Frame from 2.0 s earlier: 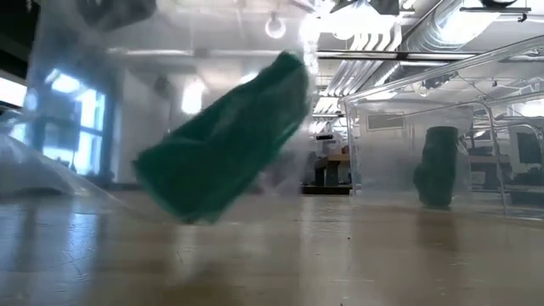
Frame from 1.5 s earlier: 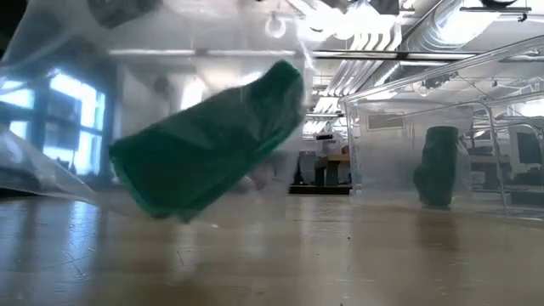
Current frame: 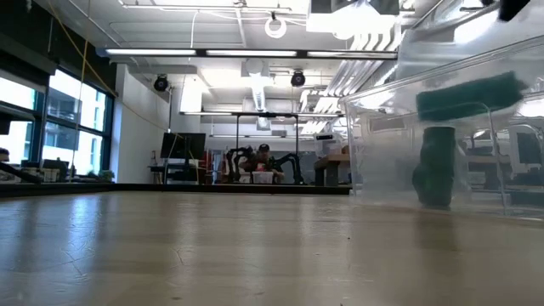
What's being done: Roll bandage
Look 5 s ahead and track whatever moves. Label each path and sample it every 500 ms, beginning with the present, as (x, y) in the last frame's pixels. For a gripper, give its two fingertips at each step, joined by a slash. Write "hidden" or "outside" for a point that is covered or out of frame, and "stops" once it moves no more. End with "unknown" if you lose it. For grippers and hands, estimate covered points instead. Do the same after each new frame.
clear bag with green bandage roll: (470, 72) (464, 86) (467, 131) (433, 160) (310, 151) (285, 155) (278, 158) stops
clear bag with green bandage roll: (416, 155) (416, 155) (416, 155) (375, 151) (272, 142) (244, 155) stops
clear plastic bin: (463, 138) (463, 138) (463, 138) (419, 134) (308, 124) (274, 136) (264, 143) stops
clear plastic lid with handle: (429, 196) (429, 196) (429, 196) (429, 196) (429, 196) (429, 196) (429, 196) (429, 196) (429, 196) (398, 144) (338, 66)
robot's left gripper: outside outside outside (215, 25)/(221, 16) (165, 52)/(170, 52) (141, 52)/(147, 53) (141, 53)/(148, 53) (150, 51)/(157, 52) (146, 66)/(152, 68) (100, 86)/(107, 84) (147, 136)/(148, 136)
robot's right gripper: (508, 17)/(508, 17) (513, 6)/(513, 6) (445, 30)/(439, 44) (415, 111)/(417, 113) (302, 105)/(301, 106) (260, 107)/(259, 107) (286, 35)/(285, 42) (403, 142)/(413, 144) (418, 184)/(428, 185) (407, 163)/(408, 163) (332, 45)/(331, 45)

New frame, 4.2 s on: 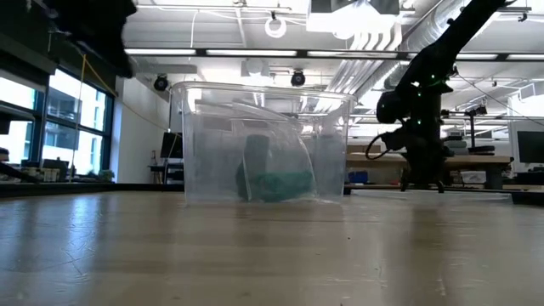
clear bag with green bandage roll: (278, 158) (278, 158) (278, 158) (315, 159) (326, 159) (331, 159) (334, 160) (335, 160) (336, 160) (338, 160) (333, 160)
clear bag with green bandage roll: (241, 157) (241, 157) (241, 157) (275, 157) (286, 157) (291, 157) (294, 157) (295, 157) (295, 157) (296, 157) (292, 157)
clear plastic bin: (264, 143) (264, 143) (264, 143) (304, 143) (318, 143) (326, 143) (329, 143) (332, 143) (332, 143) (334, 143) (329, 142)
clear plastic lid with handle: (429, 196) (377, 110) (313, 36) (308, 67) (320, 67) (327, 75) (331, 87) (332, 87) (333, 87) (335, 86) (330, 86)
robot's left gripper: (130, 72)/(137, 74) (115, 113)/(119, 111) (172, 128)/(172, 128) (219, 122)/(219, 122) (235, 117)/(235, 117) (224, 111)/(224, 111) (228, 73)/(228, 73) (240, 43)/(240, 43) (272, 54)/(272, 54) (286, 23)/(286, 23) (279, 65)/(279, 65)
robot's right gripper: (421, 190)/(426, 190) (372, 112)/(372, 112) (317, 32)/(317, 32) (306, 60)/(306, 61) (311, 77)/(311, 78) (315, 84)/(315, 85) (323, 93)/(322, 95) (322, 63)/(312, 77) (360, 39)/(353, 52) (395, 98)/(391, 104) (378, 82)/(378, 82)

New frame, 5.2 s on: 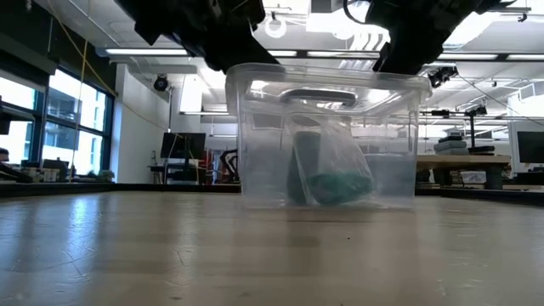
clear bag with green bandage roll: (332, 160) (322, 161) (327, 165) (337, 169) (343, 169) stops
clear bag with green bandage roll: (291, 157) (283, 158) (291, 163) (307, 167) (314, 167) stops
clear plastic bin: (327, 142) (318, 142) (319, 148) (328, 154) (335, 154) stops
clear plastic lid with handle: (328, 87) (318, 87) (318, 101) (327, 114) (335, 114) stops
robot's left gripper: (276, 97)/(276, 97) (270, 66)/(270, 66) (274, 113)/(274, 113) (262, 81)/(262, 81) (190, 3)/(190, 3) (155, 49)/(155, 49) (154, 79)/(154, 79) (149, 109)/(149, 109) (142, 63)/(142, 63) stops
robot's right gripper: (379, 103)/(379, 103) (316, 46)/(316, 46) (316, 125)/(316, 125) (325, 95)/(325, 95) outside (472, 11)/(472, 11) (445, 63)/(445, 63) stops

